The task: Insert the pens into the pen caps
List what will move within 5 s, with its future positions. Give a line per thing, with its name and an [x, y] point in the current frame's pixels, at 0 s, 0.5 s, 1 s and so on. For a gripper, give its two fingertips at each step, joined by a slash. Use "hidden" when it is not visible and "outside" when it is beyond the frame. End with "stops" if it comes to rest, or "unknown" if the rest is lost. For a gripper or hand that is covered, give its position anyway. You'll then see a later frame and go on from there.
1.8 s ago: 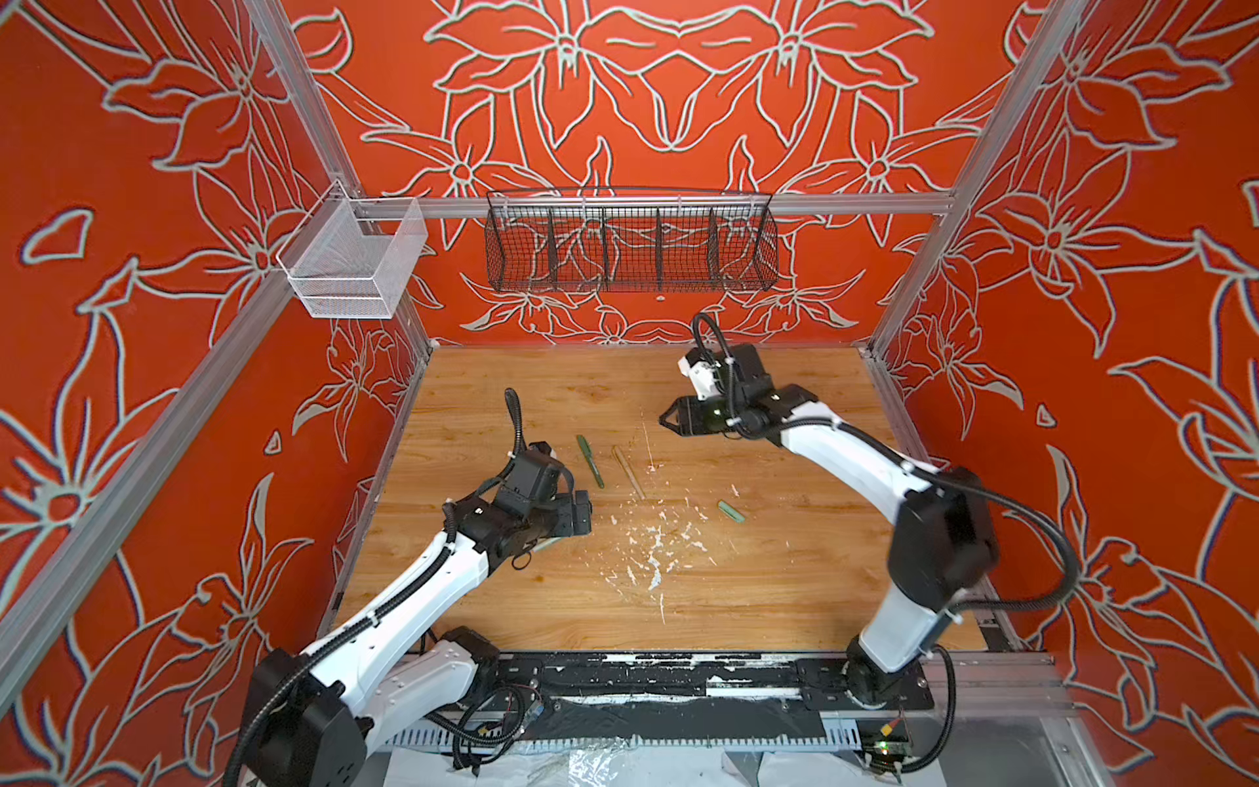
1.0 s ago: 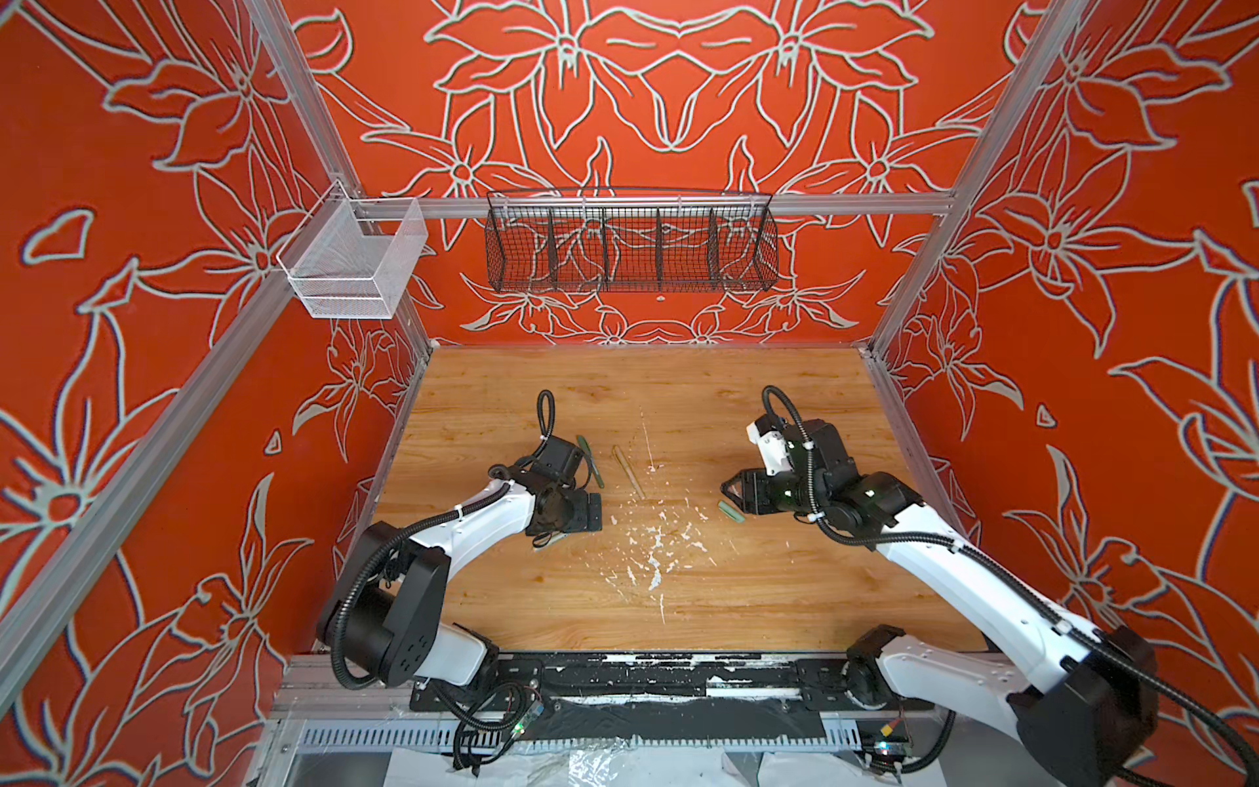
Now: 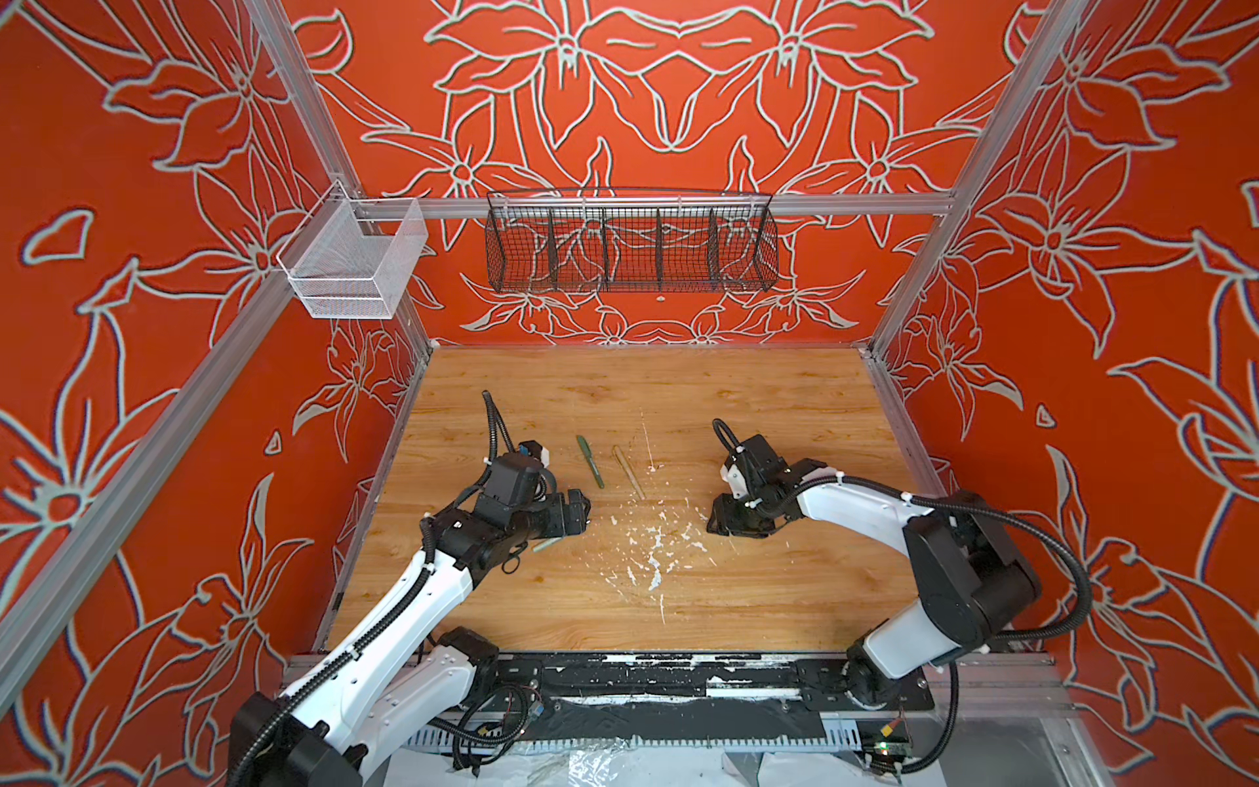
robot's right gripper: [709, 529]/[731, 531] [713, 510]/[736, 513] [721, 497]/[743, 500] [719, 482]/[741, 481] [728, 495]/[742, 491] [728, 495]/[738, 491] [728, 493]/[733, 491] [714, 499]/[726, 497] stops

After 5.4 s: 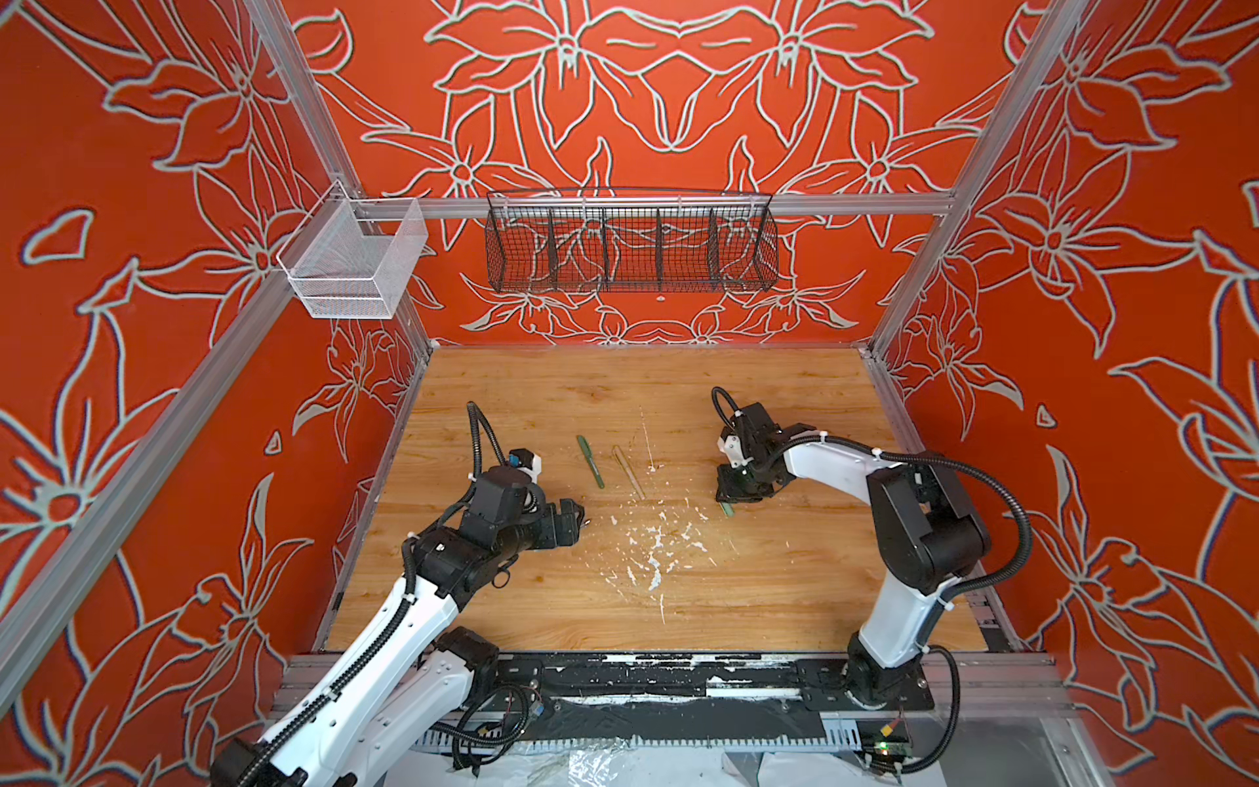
light green pen: [555, 537] [555, 537] hidden hidden hidden hidden hidden hidden [537, 510] stops
robot's left gripper: [534, 515]/[582, 511] [534, 516]/[582, 512] [537, 522]/[583, 517] [537, 529]/[583, 521] [550, 540]/[598, 537] [551, 533]/[599, 535] [543, 543]/[590, 538] [556, 550]/[601, 543] [537, 500]/[584, 498] stops

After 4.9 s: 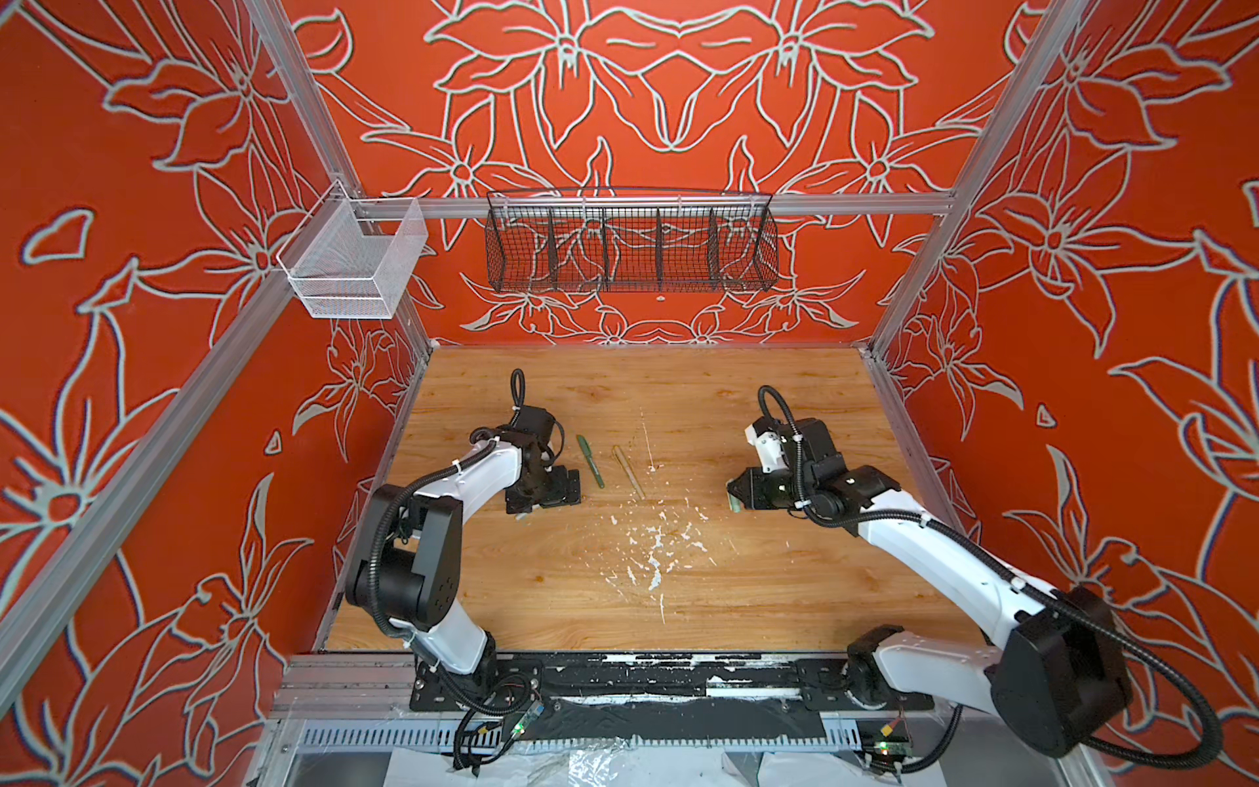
light green pen cap: [734, 502] [735, 500] [736, 500] [736, 501] [737, 500] [738, 500] [740, 466] [744, 431] [751, 425] [755, 431] [761, 432]
light green pen: [537, 510] [536, 507] [544, 509] [553, 510] [561, 508] [565, 508] [621, 494] [681, 484] [714, 490] [726, 486] [727, 486]
robot's left gripper: [534, 507]/[578, 500] [528, 491]/[573, 487] [539, 509]/[583, 503] [548, 525]/[584, 516] [557, 519]/[571, 516] [568, 517]/[570, 517] [618, 501]/[620, 501] [671, 516]/[672, 517] [704, 514]/[705, 516] stops
robot's right gripper: [730, 488]/[735, 488] [730, 488]/[735, 488] [733, 488]/[738, 488] [732, 488]/[737, 489] [734, 488]/[739, 488] [734, 488]/[739, 488] [737, 461]/[742, 461] [744, 421]/[748, 421] [750, 416]/[753, 416] [762, 420]/[765, 420] [765, 420]/[768, 420]

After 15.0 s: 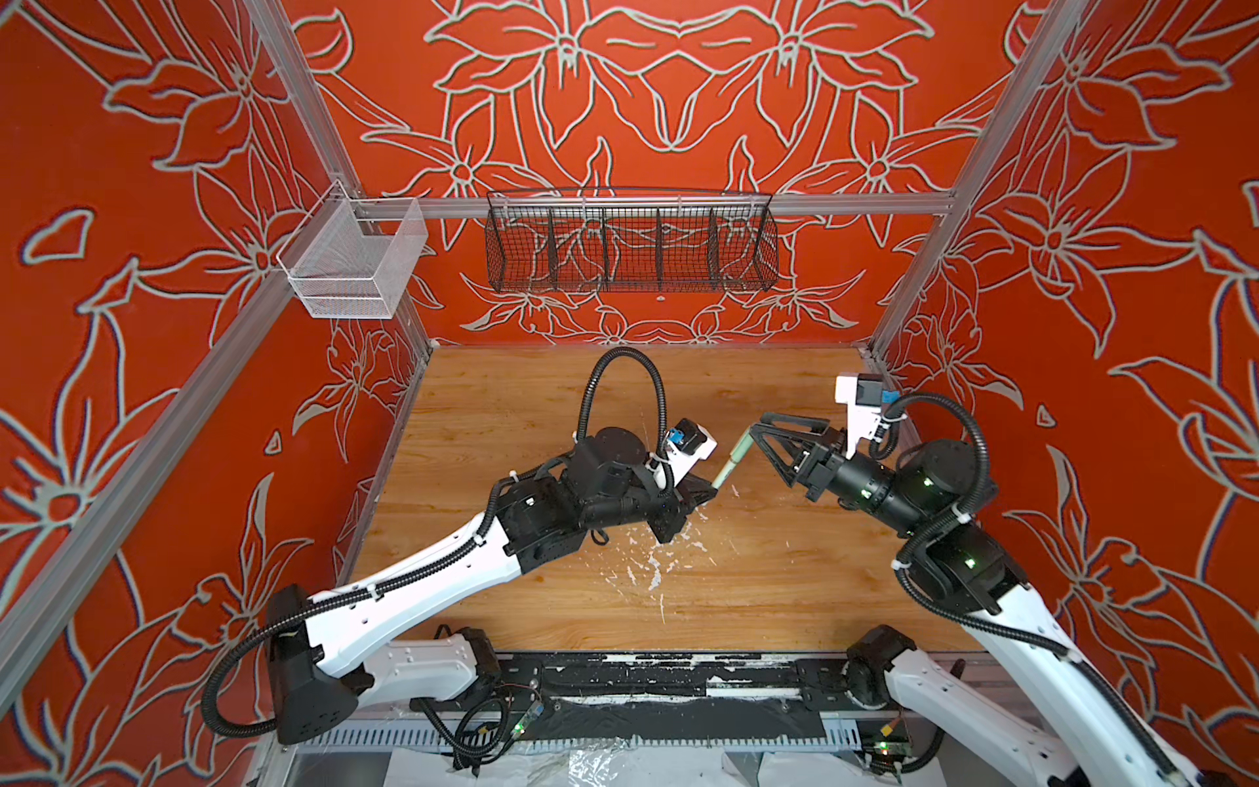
robot's left gripper: [712, 490]/[714, 492] [710, 492]/[711, 494] [709, 491]/[710, 493] [712, 484]/[714, 486] [718, 476]/[720, 478] [714, 478]/[716, 480] [714, 478]/[716, 480] [731, 471]/[733, 473] stops
robot's right gripper: [753, 427]/[763, 416] [738, 428]/[742, 418] [736, 429]/[739, 423] [740, 425]/[741, 423] [745, 424]/[747, 421] [739, 431]/[741, 429] [741, 434]/[743, 431] [740, 434]/[746, 427] [750, 440]/[762, 423] [740, 432]/[747, 421] [744, 427]/[747, 422]

